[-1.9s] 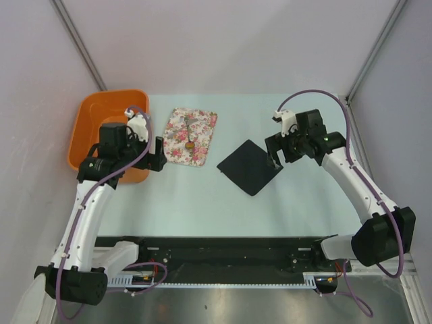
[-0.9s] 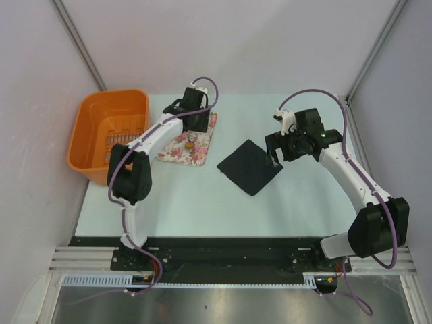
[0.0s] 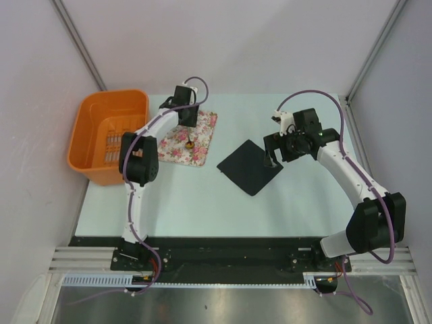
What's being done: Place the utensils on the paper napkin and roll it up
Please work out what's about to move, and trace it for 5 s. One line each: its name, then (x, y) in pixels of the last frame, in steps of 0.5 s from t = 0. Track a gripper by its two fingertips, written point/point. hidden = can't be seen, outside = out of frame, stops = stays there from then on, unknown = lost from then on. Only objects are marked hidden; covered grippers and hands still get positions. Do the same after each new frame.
robot's left gripper: (185, 123)/(193, 125) (182, 125)/(190, 128) (181, 125)/(186, 128) (180, 126)/(184, 129) (177, 125)/(180, 127) (176, 129)/(179, 131) (180, 130)/(180, 130) (186, 114)/(186, 114) (177, 111)/(187, 115) (175, 126)/(180, 129) (179, 127)/(182, 130)
robot's right gripper: (265, 163)/(284, 156) (265, 164)/(283, 157) (265, 164)/(283, 157) (264, 164)/(283, 158) (264, 164)/(283, 158) (264, 165)/(282, 158) (263, 161)/(281, 155) (262, 141)/(279, 138) (260, 137)/(276, 134) (259, 139)/(275, 136) (259, 141)/(275, 138)

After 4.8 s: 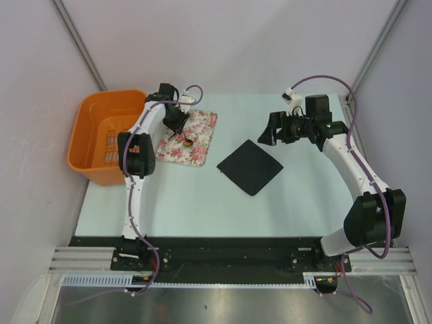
silver fork: (180, 128) (181, 129) (182, 130) (183, 130) (194, 122) (212, 119) (221, 121) (222, 120) (224, 121) (232, 119) (238, 128)
robot's left gripper: (177, 130)/(181, 134) (181, 128)/(183, 130) (184, 132)/(184, 132) (184, 132)/(184, 132) (193, 116)/(193, 116) (211, 116)/(211, 116) (221, 119)/(221, 119) (222, 119)/(222, 119) (225, 121)/(225, 121) (225, 123)/(224, 121) (220, 125)/(217, 123)
robot's right gripper: (259, 140)/(275, 137) (259, 142)/(276, 138) (259, 143)/(275, 140) (259, 142)/(275, 139) (257, 135)/(272, 133) (245, 108)/(251, 110) (226, 114)/(228, 117) (223, 113)/(224, 115) (222, 114)/(222, 115) (226, 112)/(226, 112) (239, 120)/(239, 120)

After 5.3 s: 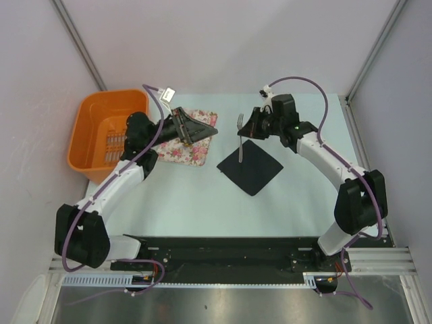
silver fork: (240, 138) (245, 144) (250, 151) (254, 157) stops
robot's left gripper: (213, 127)/(217, 129) (185, 121)/(204, 124) (183, 126)/(201, 129) (183, 128)/(202, 131) (184, 129)/(202, 132) (184, 130)/(203, 133) (178, 125)/(198, 126) (183, 136)/(197, 137) (182, 142)/(191, 146) (188, 142)/(192, 147) (187, 142)/(187, 142)
robot's right gripper: (240, 133)/(240, 133) (240, 147)/(240, 147) (249, 154)/(249, 154) (255, 154)/(255, 154) (253, 153)/(253, 153) (251, 155)/(254, 155) (246, 152)/(258, 153) (248, 132)/(262, 133) (249, 135)/(263, 137) (260, 130)/(274, 134) (266, 129)/(280, 132)

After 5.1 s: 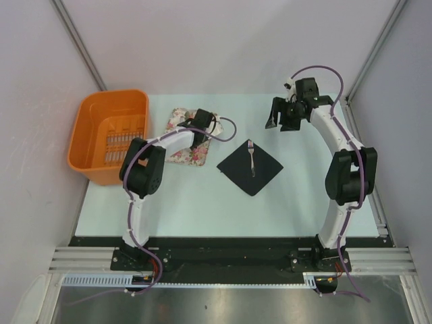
gold spoon: hidden (203, 132) (212, 176) (216, 190) (219, 191) (220, 190) (227, 180) (251, 143) (246, 155) stops
robot's left gripper: (186, 140)/(186, 140) (186, 140)/(186, 140) (189, 187)/(189, 187) (192, 191)/(192, 191) (194, 190)/(194, 190) (196, 190)/(196, 190) (204, 180)/(193, 192) (180, 130)/(197, 149) (185, 135)/(205, 147) stops
robot's right gripper: (267, 127)/(281, 130) (270, 113)/(284, 107) (232, 179)/(234, 156) (218, 192)/(217, 176) (214, 192)/(214, 180) (218, 194)/(217, 187) (222, 180)/(222, 180) (249, 146)/(249, 146) (248, 153)/(248, 153) stops

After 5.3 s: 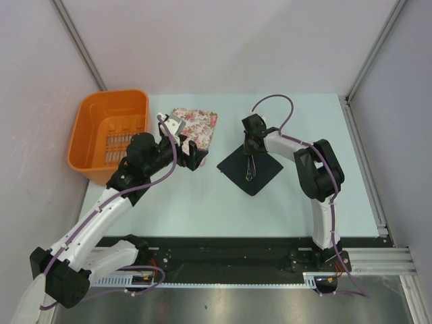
silver fork: (252, 159) (252, 159) (252, 159) (252, 159) (252, 159) (252, 162) (252, 169) stops
gold spoon: (248, 157) (248, 157) (248, 157) (248, 157) (248, 157) (248, 160) (247, 167) (247, 169) (247, 169) hidden (246, 168)
black paper napkin: (250, 167) (250, 167) (250, 167) (250, 167) (250, 167) (250, 171) (250, 176) stops
robot's left gripper: (188, 138)/(207, 150) (189, 142)/(207, 156) (230, 181)/(231, 199) (247, 188)/(245, 202) (252, 190)/(251, 196) (253, 195)/(253, 195) (251, 209)/(251, 209) (253, 189)/(253, 189) (248, 183)/(248, 183) (249, 179)/(249, 180) (247, 177)/(248, 182)
robot's right gripper: (249, 154)/(250, 154) (244, 153)/(251, 154) (264, 140)/(272, 142) (272, 152)/(279, 154) (274, 150)/(281, 154) (274, 150)/(281, 153) (273, 155)/(280, 159) (272, 157)/(278, 160) (264, 166)/(271, 170) (259, 180)/(262, 181) (255, 188)/(258, 189)

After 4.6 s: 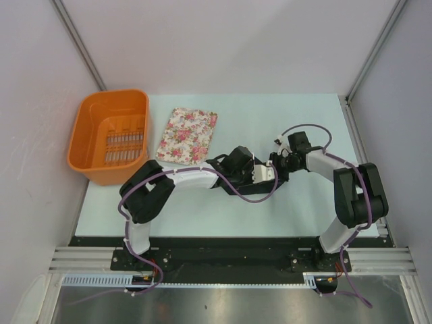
robot's left gripper: (249, 179)/(249, 180) (246, 176)/(247, 181) (245, 185)/(248, 189) (244, 189)/(244, 190) (243, 190)/(244, 190) (243, 189)/(243, 189) (243, 189)/(243, 189) (244, 191)/(244, 191) (252, 185)/(252, 185) stops
robot's right gripper: (259, 182)/(262, 184) (257, 189)/(259, 190) (259, 190)/(261, 191) (259, 189)/(261, 190) (255, 190)/(256, 191) (261, 190)/(263, 190) (254, 187)/(257, 187) (257, 190)/(258, 191) (257, 190)/(258, 191) (257, 190)/(258, 190) (254, 186)/(260, 187)

